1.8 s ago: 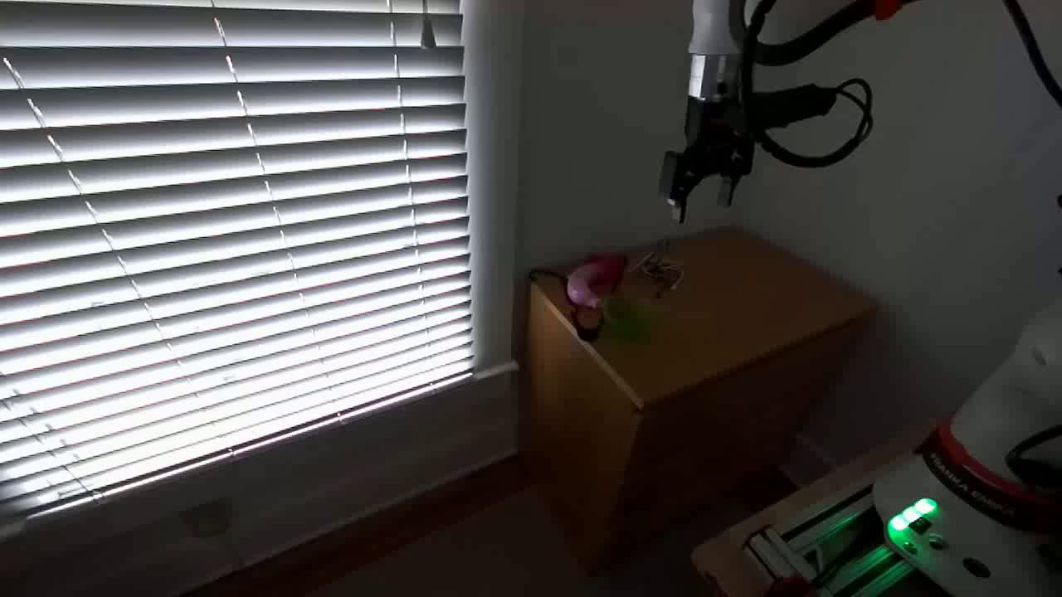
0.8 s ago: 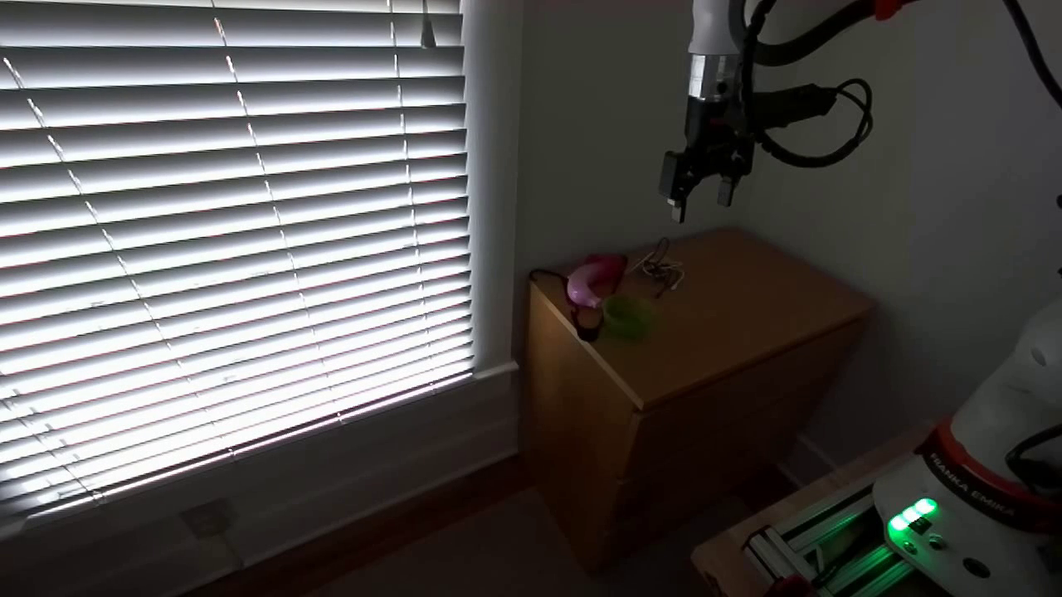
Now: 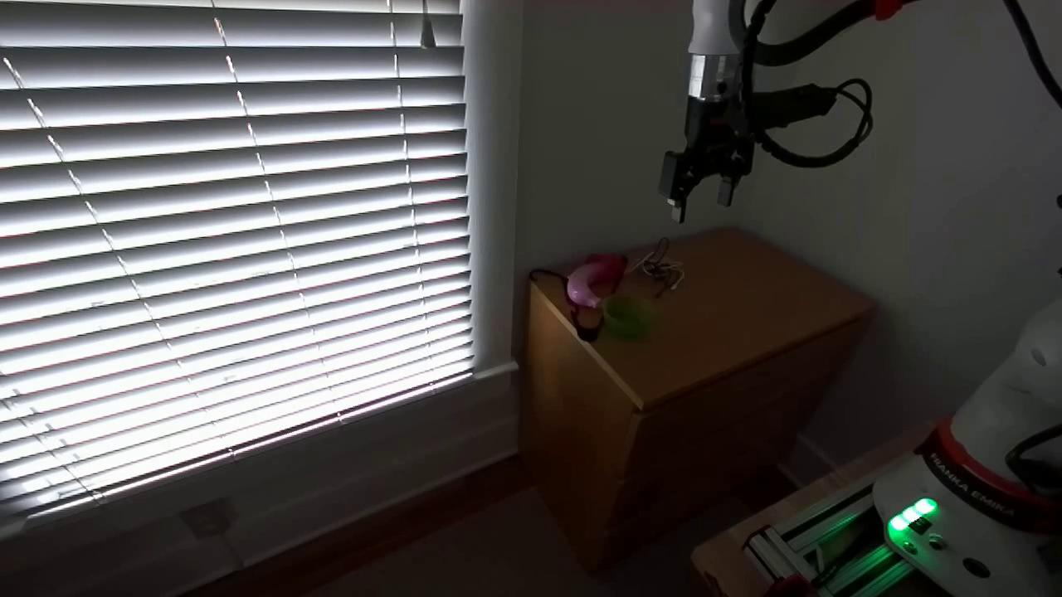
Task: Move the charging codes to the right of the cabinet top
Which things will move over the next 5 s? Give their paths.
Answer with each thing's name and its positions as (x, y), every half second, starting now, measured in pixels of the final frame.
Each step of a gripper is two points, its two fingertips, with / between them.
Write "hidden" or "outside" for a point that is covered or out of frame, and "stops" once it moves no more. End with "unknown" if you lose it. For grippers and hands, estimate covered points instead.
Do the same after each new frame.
black robot gripper: (679, 221)/(725, 204) (693, 193)/(741, 186) (697, 185)/(744, 185) (695, 200)/(738, 206) (687, 217)/(728, 227) (672, 233)/(711, 244) (657, 248)/(694, 261) (645, 253)/(676, 268) (632, 256)/(659, 272) (633, 262)/(643, 268) (632, 255)/(638, 258)

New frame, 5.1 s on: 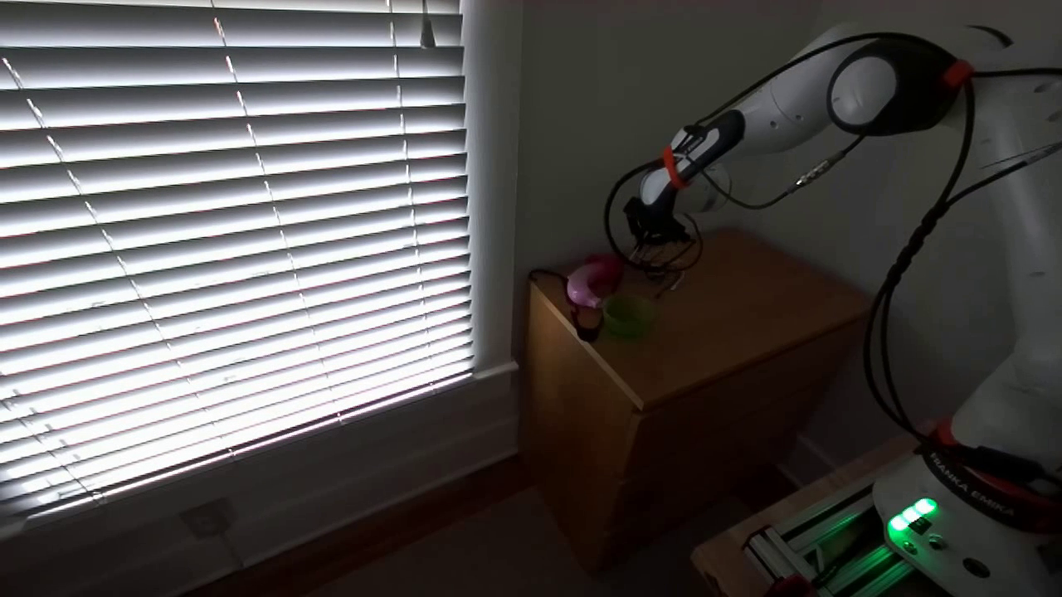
tangled charging cords: (655, 267) (645, 253) (634, 212) (663, 178) (696, 179) (742, 223) (790, 255) (781, 262) (768, 267) (759, 269) (751, 269)
black robot gripper: (632, 254)/(637, 257) (629, 204)/(634, 206) (645, 128)/(650, 130) (683, 72)/(688, 73) (726, 76)/(731, 77) (781, 133)/(786, 134) (813, 179)/(818, 180) (785, 222)/(790, 224) (736, 244)/(741, 246) (712, 256)/(721, 264) (697, 264)/(711, 280)

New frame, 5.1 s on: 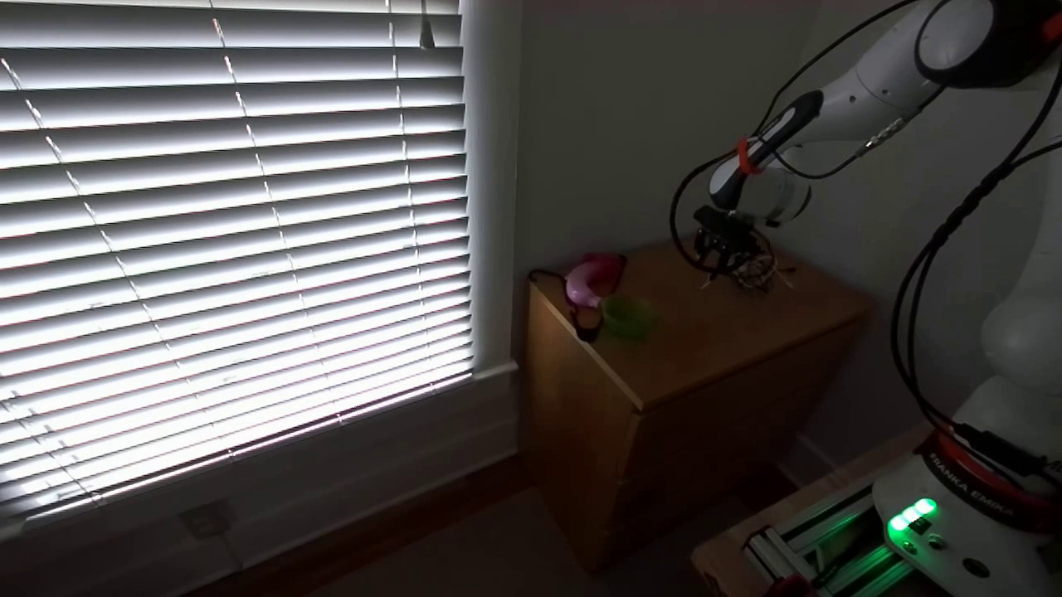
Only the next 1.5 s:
black robot gripper: (695, 265)/(710, 282) (726, 239)/(751, 260) (753, 241)/(785, 262) (771, 238)/(800, 260)

